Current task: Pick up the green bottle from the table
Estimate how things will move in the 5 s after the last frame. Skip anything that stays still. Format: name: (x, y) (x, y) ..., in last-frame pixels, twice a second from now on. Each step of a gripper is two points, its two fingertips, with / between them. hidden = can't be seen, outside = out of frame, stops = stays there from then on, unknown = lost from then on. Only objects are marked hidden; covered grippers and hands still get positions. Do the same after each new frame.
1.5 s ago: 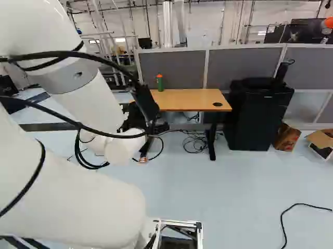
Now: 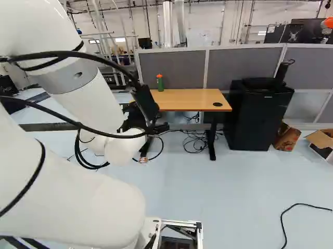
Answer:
green bottle with orange cap: (160, 82) (160, 84) (160, 86) (159, 88) (165, 89) (165, 92) (164, 95) (163, 98) (162, 102) stops
robot gripper: (137, 122)/(166, 123) (137, 122)/(166, 123) (137, 122)/(166, 123) (137, 122)/(166, 123) (137, 122)/(166, 123) (137, 122)/(166, 123) (137, 122)/(166, 123) (137, 122)/(166, 123) (137, 122)/(166, 123) (139, 119)/(166, 120) (142, 114)/(167, 115)

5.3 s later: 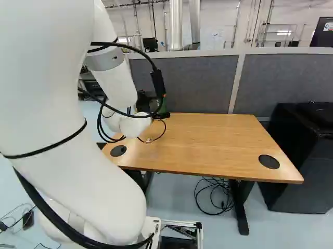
green bottle with orange cap: (162, 105) (162, 105) (162, 105) (162, 105) (162, 105) (162, 105) (163, 105) (163, 102) (163, 98) (162, 93) (161, 90)
robot gripper: (144, 112)/(168, 113) (147, 108)/(169, 109) (149, 105)/(170, 106) (151, 104)/(171, 105) (153, 105)/(171, 106) (155, 106)/(172, 107) (157, 106)/(170, 107) (159, 104)/(168, 105) (158, 100)/(168, 101) (157, 96)/(167, 96) (156, 94)/(166, 94)

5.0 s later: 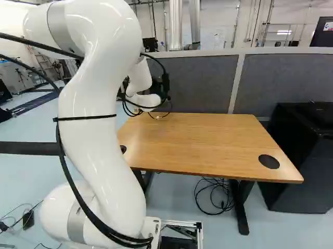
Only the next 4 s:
green bottle with orange cap: (161, 90) (160, 90) (159, 92) (158, 94) (157, 97) (156, 102) (154, 109) (152, 116) (151, 119)
robot gripper: (156, 94)/(166, 94) (155, 93)/(165, 94) (153, 95)/(164, 96) (152, 98)/(164, 98) (151, 100)/(163, 100) (149, 105)/(162, 106) (147, 111)/(161, 112) (145, 118)/(159, 118) (144, 121)/(158, 121)

